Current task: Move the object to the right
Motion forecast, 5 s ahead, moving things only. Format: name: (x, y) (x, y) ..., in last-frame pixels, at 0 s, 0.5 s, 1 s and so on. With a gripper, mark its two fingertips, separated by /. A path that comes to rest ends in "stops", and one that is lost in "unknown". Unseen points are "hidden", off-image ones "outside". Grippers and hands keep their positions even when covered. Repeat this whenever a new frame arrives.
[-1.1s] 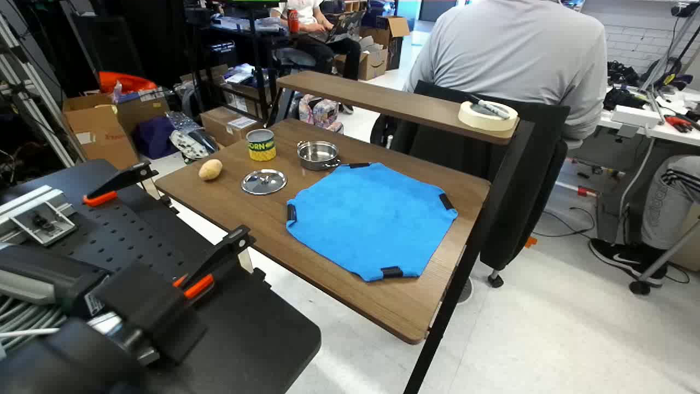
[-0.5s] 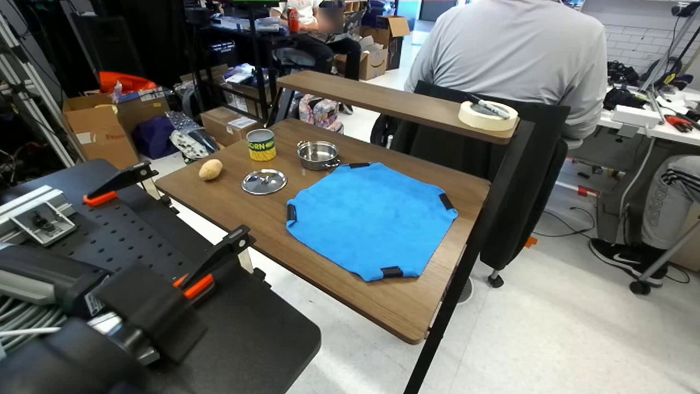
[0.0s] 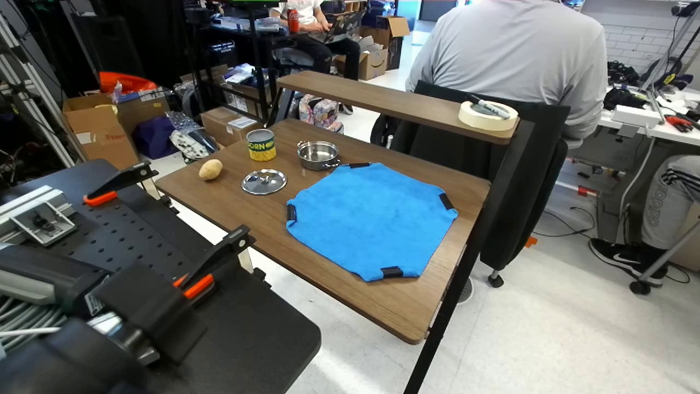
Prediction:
yellow and green corn can: (261, 146) (261, 146) (261, 146) (261, 146) (261, 146) (261, 146) (261, 146) (261, 146) (265, 143) (275, 134) (316, 114)
gripper: outside (237, 43)/(207, 48) (261, 69)/(229, 74) (258, 80)/(226, 80) (259, 109)/(230, 101) (264, 122)/(237, 113) (267, 134)/(243, 125) (274, 144)/(251, 135) (272, 147)/(254, 140) (285, 136)/(267, 130) (329, 116)/(309, 110)

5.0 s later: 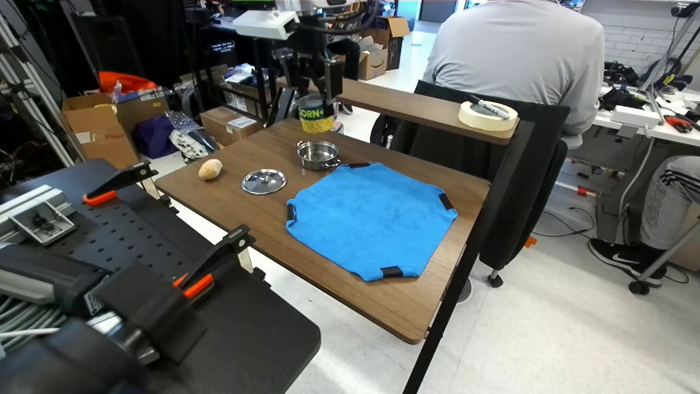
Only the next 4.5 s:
yellow and green corn can: (316, 114) (356, 141) (358, 178) (329, 189) (310, 177) (300, 166) (296, 166) (298, 170) stops
gripper: (329, 116)/(309, 110) (376, 145)/(353, 135) (375, 188)/(350, 174) (341, 198)/(316, 185) (324, 180)/(299, 172) (312, 167)/(288, 161) (310, 166)/(287, 161) (311, 173)/(288, 167) (315, 173)/(292, 167) (317, 172)/(287, 164)

